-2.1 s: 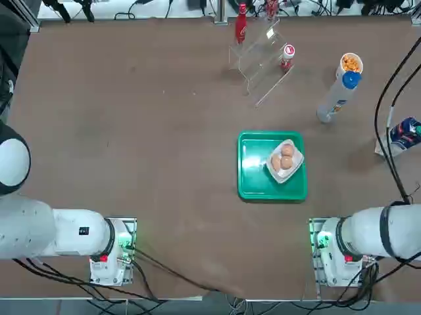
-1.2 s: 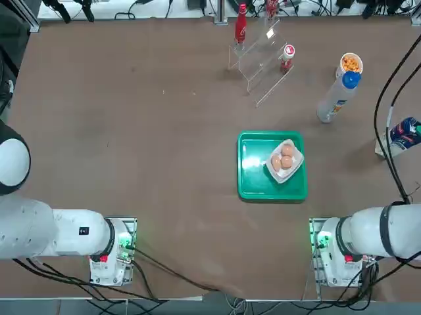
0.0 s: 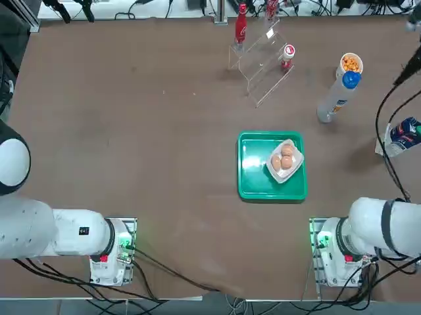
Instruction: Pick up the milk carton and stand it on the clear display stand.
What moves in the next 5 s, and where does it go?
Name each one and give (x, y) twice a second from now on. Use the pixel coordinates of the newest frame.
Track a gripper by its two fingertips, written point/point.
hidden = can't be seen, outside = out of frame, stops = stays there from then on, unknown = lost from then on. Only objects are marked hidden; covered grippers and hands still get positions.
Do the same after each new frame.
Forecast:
blue and white milk carton: (400, 137) (400, 137) (400, 137) (400, 137) (400, 137) (400, 137) (400, 137) (403, 130) (401, 108) (380, 61) (354, 27)
right gripper: (395, 84)/(409, 73) (405, 95)/(414, 99) (415, 106)/(419, 125) (415, 111)/(417, 134) (411, 114)/(412, 138) (409, 119)/(409, 140) (406, 124)/(407, 141) (407, 119)/(410, 134) (405, 97)/(411, 110) (383, 48)/(392, 58) (356, 12)/(368, 19)

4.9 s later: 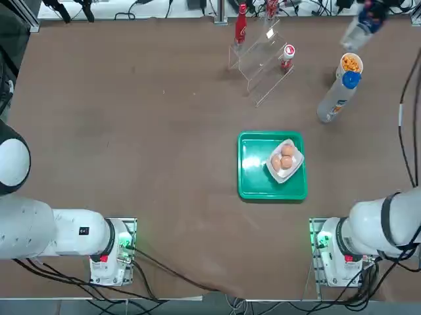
blue and white milk carton: (364, 26) (326, 29) (288, 31) (277, 35) (273, 35) stops
right gripper: (366, 11)/(378, 19) (325, 15)/(337, 20) (285, 20)/(297, 22) (274, 21)/(284, 25) (270, 21)/(278, 27) (267, 22)/(277, 27) (265, 23)/(276, 26) outside outside outside outside

